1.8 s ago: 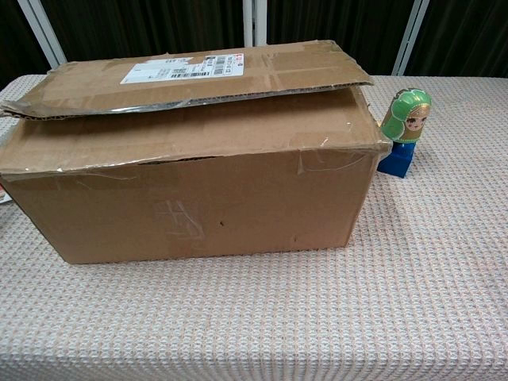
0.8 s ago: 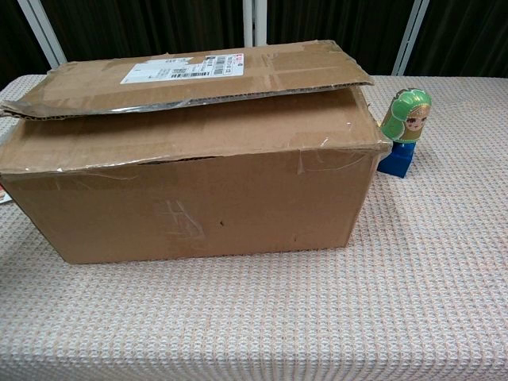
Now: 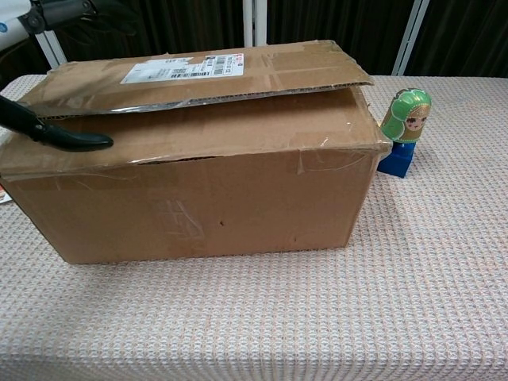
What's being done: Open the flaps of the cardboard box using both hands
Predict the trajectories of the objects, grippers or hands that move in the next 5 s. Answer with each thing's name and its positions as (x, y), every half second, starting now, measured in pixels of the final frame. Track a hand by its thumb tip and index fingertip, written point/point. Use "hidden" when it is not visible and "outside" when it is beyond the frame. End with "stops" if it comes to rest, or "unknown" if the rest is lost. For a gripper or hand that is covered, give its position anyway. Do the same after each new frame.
brown cardboard box: (198, 151) (198, 150) (197, 141) (197, 139) (197, 144) (197, 151) (197, 151) (197, 151) (196, 149) (196, 145) (195, 132)
left robot hand: (112, 142)/(135, 30) (106, 122)/(124, 17) (81, 34)/(95, 3) outside outside outside outside outside outside outside outside
right robot hand: outside outside outside outside outside outside (354, 49)/(333, 0) (276, 61)/(253, 14) (225, 90)/(193, 33) (218, 84)/(195, 37) (223, 29)/(206, 9)

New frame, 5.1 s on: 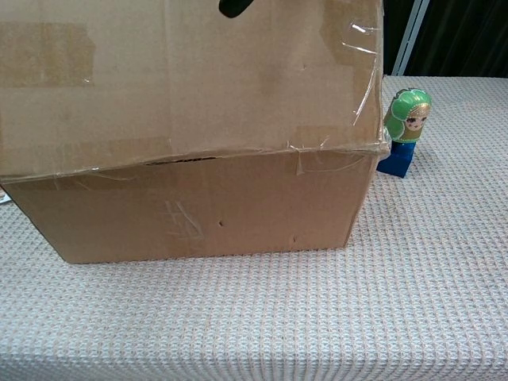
brown cardboard box: (195, 129) (197, 127) (198, 154) (197, 183) (197, 183) (197, 183) (197, 183) (208, 181) (211, 180) (216, 177) (219, 175)
right robot hand: (227, 15)/(208, 0) outside (316, 8)/(229, 6) outside (277, 33)/(216, 19) (233, 57)/(197, 119) (219, 72)/(195, 142) (230, 21)/(223, 89) (298, 0)/(274, 6) outside outside

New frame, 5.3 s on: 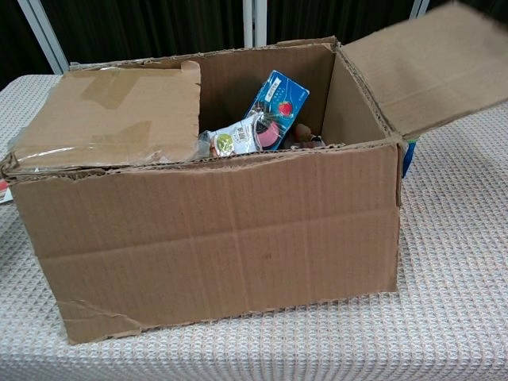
brown cardboard box: (221, 176) (220, 180) (220, 180) (220, 180) (212, 181) (202, 181) (193, 180) stops
left robot hand: outside outside (196, 6)/(259, 28) (213, 53)/(255, 100) (171, 69)/(203, 111) (133, 38)/(161, 71) (99, 0)/(125, 24) outside outside outside outside

